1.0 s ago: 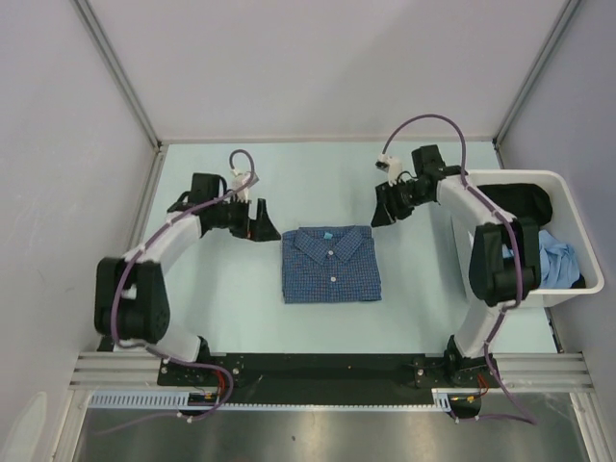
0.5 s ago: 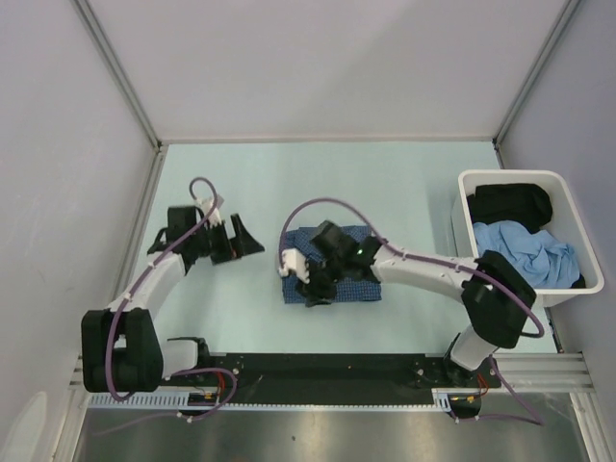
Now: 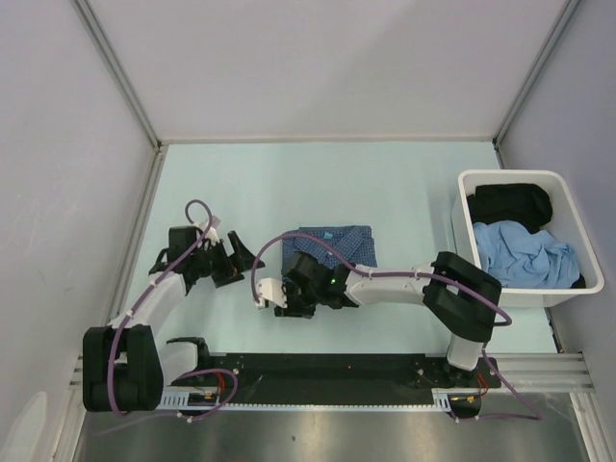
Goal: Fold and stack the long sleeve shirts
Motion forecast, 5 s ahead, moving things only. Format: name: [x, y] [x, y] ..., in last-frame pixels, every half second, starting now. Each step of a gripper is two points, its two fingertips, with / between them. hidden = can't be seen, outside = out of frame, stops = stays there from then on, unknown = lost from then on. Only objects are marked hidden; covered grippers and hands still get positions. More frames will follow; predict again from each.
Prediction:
folded blue checked shirt: [331, 265] [331, 265] [331, 265] [331, 265] [331, 264] [330, 262] [296, 231] [256, 196] [216, 166] [199, 160] [197, 163]
robot's left gripper: [244, 276]/[262, 264] [246, 282]/[264, 267] [277, 276]/[290, 261] [263, 267]/[277, 251] [272, 272]/[287, 258] [289, 269]/[300, 255] [287, 252]/[287, 252] [232, 193]/[232, 193] [185, 155]/[185, 155] [173, 157]/[174, 157] [155, 148]/[174, 149]
robot's right gripper: [289, 315]/[288, 306] [289, 302]/[289, 302] [289, 285]/[289, 285] [287, 306]/[287, 298] [285, 288]/[285, 288] [284, 285]/[284, 285] [277, 289]/[280, 268] [304, 263]/[316, 236] [312, 263]/[324, 236] [314, 262]/[326, 235] [316, 260]/[329, 233]

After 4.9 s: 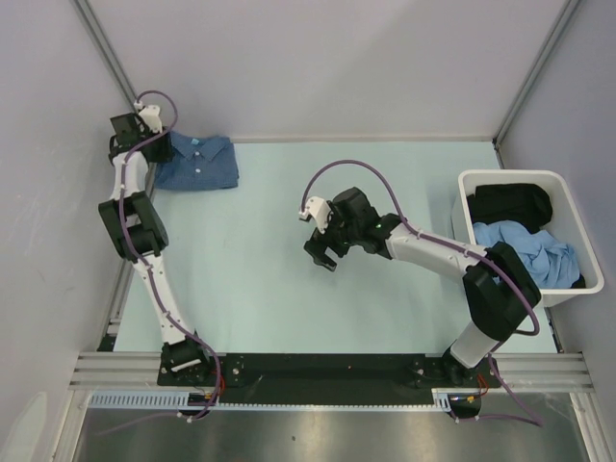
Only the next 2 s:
robot's left gripper: [161, 152]/[174, 153] [187, 154]/[210, 160] [231, 171]/[248, 181] [232, 186]/[233, 187] [222, 179]/[244, 194]
robot's right gripper: [315, 261]/[328, 234] [326, 251]/[341, 227] [328, 251]/[344, 228] [331, 250]/[348, 227] [334, 246]/[351, 225]

